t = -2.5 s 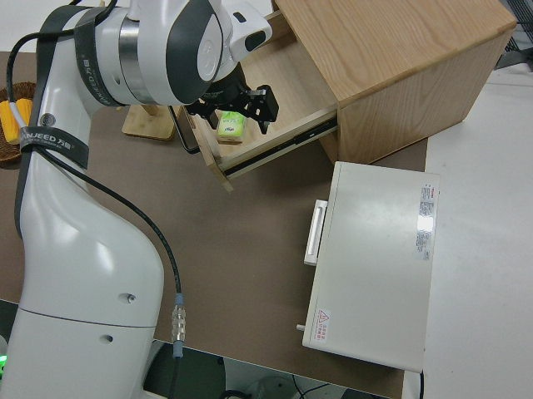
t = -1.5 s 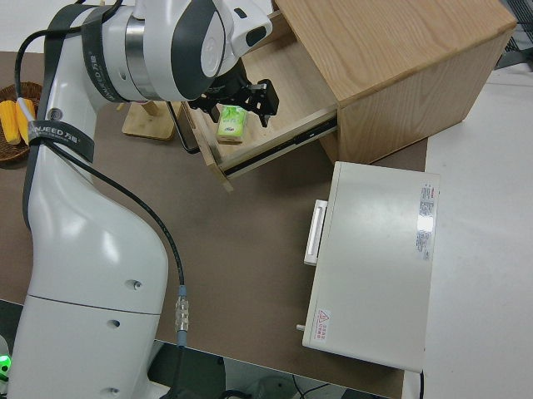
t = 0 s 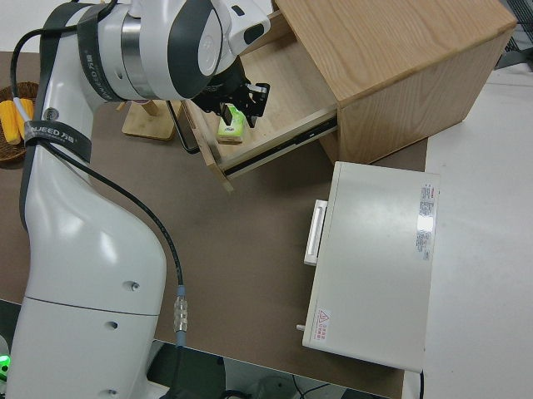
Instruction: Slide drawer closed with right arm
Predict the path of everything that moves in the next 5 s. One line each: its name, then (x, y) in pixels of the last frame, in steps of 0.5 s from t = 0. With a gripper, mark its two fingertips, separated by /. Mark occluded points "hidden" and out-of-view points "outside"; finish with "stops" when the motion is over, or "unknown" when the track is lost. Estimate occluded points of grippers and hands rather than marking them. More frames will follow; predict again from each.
black two-finger gripper: (228, 125)/(252, 127) (233, 122)/(242, 123) (209, 119)/(214, 120) (171, 116)/(175, 116) (140, 115)/(144, 115) (127, 122)/(131, 120) (113, 129)/(118, 126) (120, 132)/(124, 129) (138, 133)/(142, 130) (157, 135)/(161, 131) (177, 130)/(181, 127)

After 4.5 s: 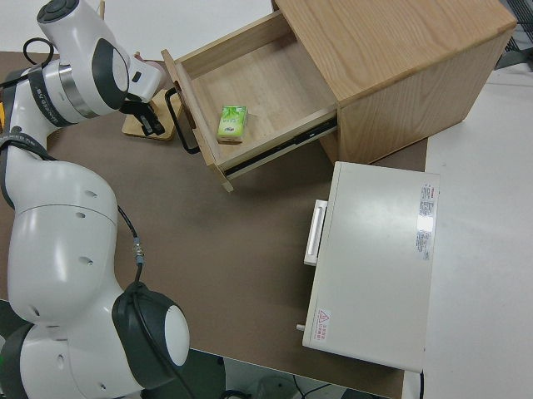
wooden drawer with black handle: (252, 100) (260, 96) (268, 93) (276, 90) (285, 88) (294, 81) (303, 72) stops
green tissue pack: (232, 124) (242, 119) (255, 113) (274, 104) (292, 94) hidden hidden hidden hidden hidden hidden
black two-finger gripper: (158, 135)/(162, 131) (178, 130)/(182, 127) (198, 125)/(202, 121) (218, 118)/(222, 115) (238, 111)/(242, 108) (263, 107)/(267, 104) (292, 105)/(297, 101) (294, 105)/(298, 102) (296, 106)/(300, 102) (266, 109)/(270, 105) (236, 112)/(241, 108)

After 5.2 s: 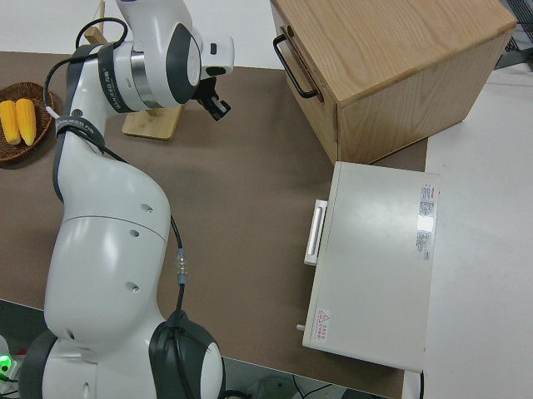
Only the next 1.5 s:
black two-finger gripper: (224, 114)/(229, 109) (227, 141)/(231, 140) (219, 139)/(235, 141) (208, 131)/(239, 135)

